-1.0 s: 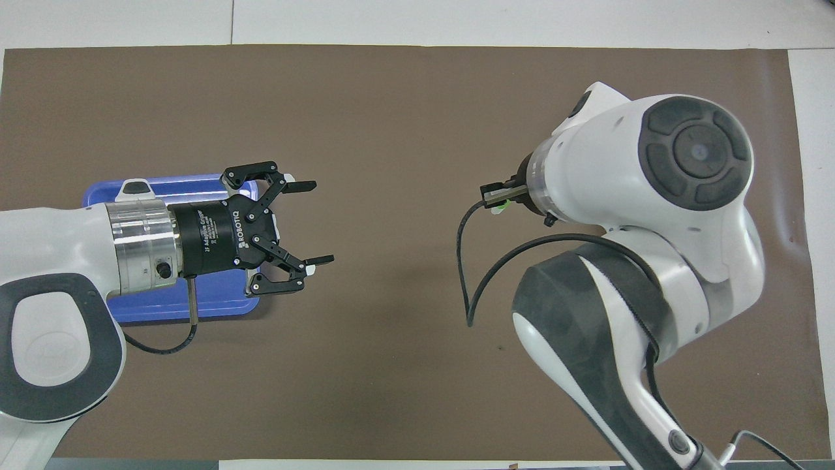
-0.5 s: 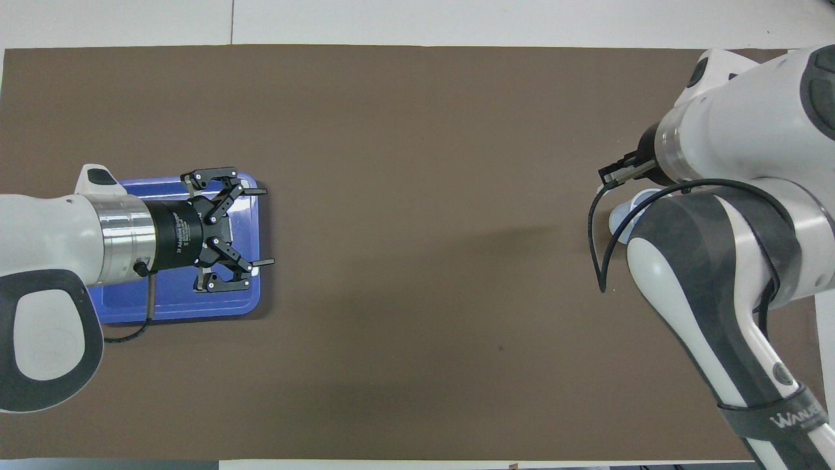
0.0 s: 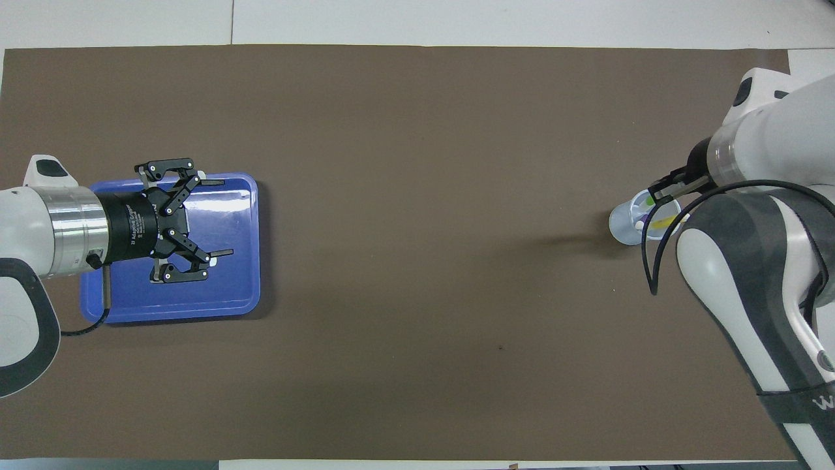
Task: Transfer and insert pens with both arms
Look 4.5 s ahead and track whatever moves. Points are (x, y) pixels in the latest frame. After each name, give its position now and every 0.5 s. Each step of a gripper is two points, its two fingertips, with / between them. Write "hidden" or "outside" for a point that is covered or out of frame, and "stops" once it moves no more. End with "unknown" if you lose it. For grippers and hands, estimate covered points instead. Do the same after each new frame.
robot's left gripper: (219, 184)/(228, 247) (212, 179)/(215, 243) (187, 175)/(170, 233) (134, 203)/(79, 239) (89, 251)/(22, 255) (79, 246)/(7, 246) (88, 244)/(15, 245) (89, 245)/(16, 245) (86, 244)/(13, 245) (82, 244)/(9, 246)
robot's right gripper: (670, 181)/(659, 186) (675, 180)/(664, 185) (660, 193)/(650, 197) (671, 193)/(643, 203) (706, 177)/(653, 191) (760, 169)/(697, 175) (791, 177)/(721, 178) (787, 194)/(715, 194) (763, 201)/(693, 201) (764, 202)/(693, 201)

